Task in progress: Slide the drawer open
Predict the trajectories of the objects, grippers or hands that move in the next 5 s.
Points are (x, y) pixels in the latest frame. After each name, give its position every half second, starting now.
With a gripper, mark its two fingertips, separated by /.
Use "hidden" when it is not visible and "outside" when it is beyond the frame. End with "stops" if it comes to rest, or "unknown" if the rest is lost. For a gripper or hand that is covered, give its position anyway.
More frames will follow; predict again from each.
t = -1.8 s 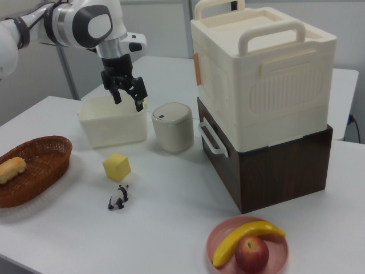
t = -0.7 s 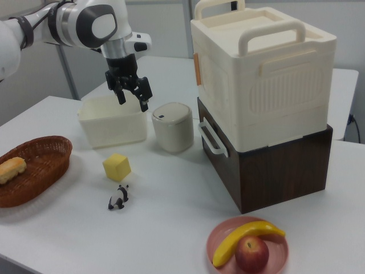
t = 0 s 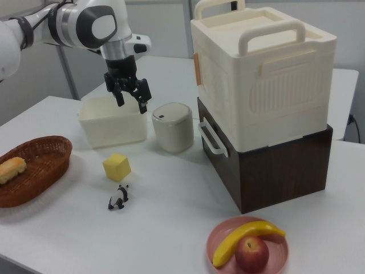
gripper: (144, 113)/(123, 107) (143, 116)/(122, 110) (139, 124)/(120, 118) (141, 117)/(134, 115) (143, 116)/(136, 113) (147, 114)/(136, 113) (160, 124)/(147, 124) (190, 122)/(173, 125) (204, 125)/(189, 131) (206, 127)/(191, 134) (206, 133)/(192, 141)

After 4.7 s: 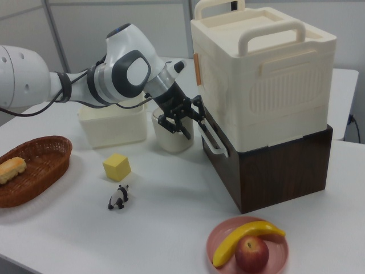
wooden drawer with white handle: (245, 134) (244, 135) (243, 135) (242, 135) (243, 135) (244, 135) (245, 134) (244, 135) (240, 136) (232, 138) (224, 141)
gripper: (206, 130)/(191, 138) (211, 136)/(197, 144) (214, 141)/(204, 147) (206, 135)/(198, 141) (196, 137)/(190, 141) (205, 135)/(197, 138) (214, 141)/(206, 144) (211, 140)/(204, 143) (212, 138)/(192, 146) (209, 144)/(198, 147) (192, 150)/(185, 151)

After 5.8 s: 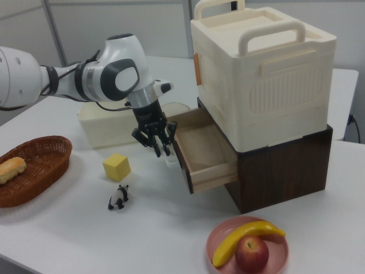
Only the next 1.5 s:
gripper: (169, 155)/(161, 157) (172, 146)/(147, 151) (153, 127)/(125, 132) (123, 123)/(100, 121)

